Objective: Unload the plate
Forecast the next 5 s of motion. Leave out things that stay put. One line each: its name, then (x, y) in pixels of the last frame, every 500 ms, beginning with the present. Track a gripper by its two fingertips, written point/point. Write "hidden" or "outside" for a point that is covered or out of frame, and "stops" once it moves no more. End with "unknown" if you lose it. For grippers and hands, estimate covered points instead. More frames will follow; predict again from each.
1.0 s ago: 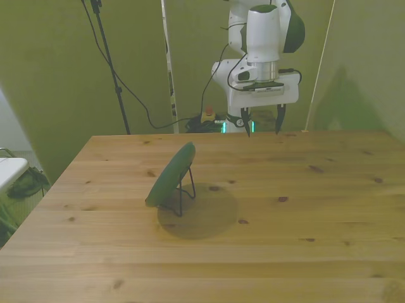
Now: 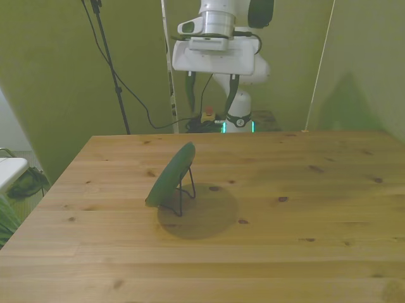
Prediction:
green plate: (171, 175) (171, 175) (171, 175) (171, 175) (171, 175) (171, 175) (171, 171) (168, 162) (185, 109) (251, 143) (247, 217)
gripper: (192, 111)/(223, 114) (183, 122)/(214, 121) (176, 130)/(206, 125) (181, 153)/(212, 148) (182, 156)/(214, 151) (187, 156)/(207, 153) (194, 155)/(198, 154) (193, 143)/(193, 143) (212, 88)/(212, 88) (284, 123)/(284, 123) (283, 207)/(283, 207)

